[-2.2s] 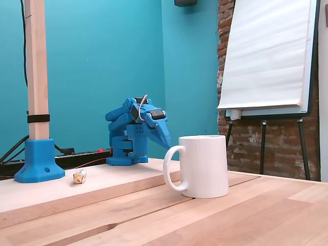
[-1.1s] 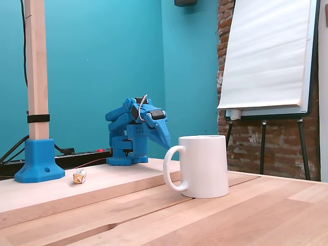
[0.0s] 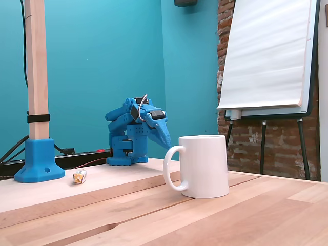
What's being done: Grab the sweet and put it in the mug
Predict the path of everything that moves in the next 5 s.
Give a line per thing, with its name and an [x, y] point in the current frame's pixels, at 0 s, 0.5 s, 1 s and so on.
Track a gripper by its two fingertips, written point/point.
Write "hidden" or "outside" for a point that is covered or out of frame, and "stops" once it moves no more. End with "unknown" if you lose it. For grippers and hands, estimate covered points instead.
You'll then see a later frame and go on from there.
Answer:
blue robot gripper: [170, 147]/[169, 149] [168, 134]/[166, 135] [161, 123]/[160, 125] [136, 129]/[137, 130] [122, 132]/[125, 132] [115, 142]/[119, 142] [113, 150]/[117, 151] [100, 154]/[104, 155] [90, 155]/[93, 157] [86, 163]/[89, 164] [77, 167]/[89, 167]

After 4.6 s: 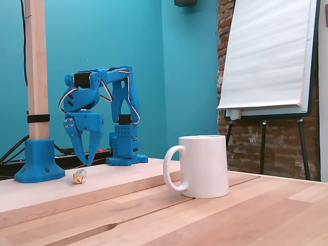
white and gold wrapped sweet: [80, 177] [80, 177] [80, 177] [79, 177] [78, 177] [78, 177] [79, 176] [93, 149] [141, 116] [177, 101] [196, 99]
blue robot gripper: [85, 165]/[89, 166] [75, 167]/[89, 167] [66, 170]/[87, 170] [59, 174]/[84, 175] [61, 177]/[85, 177] [63, 181]/[86, 180] [68, 181]/[87, 180] [86, 154]/[100, 154] [135, 121]/[146, 121] [173, 105]/[182, 107] [193, 104]/[201, 106]

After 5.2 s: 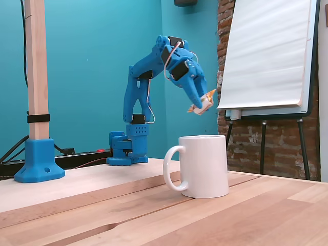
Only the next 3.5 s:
blue robot gripper: [200, 108]/[208, 110] [201, 107]/[209, 110] [202, 106]/[211, 110] [202, 114]/[205, 116] [194, 104]/[195, 105] [184, 120]/[186, 120] [174, 143]/[176, 144] [164, 167]/[167, 167]

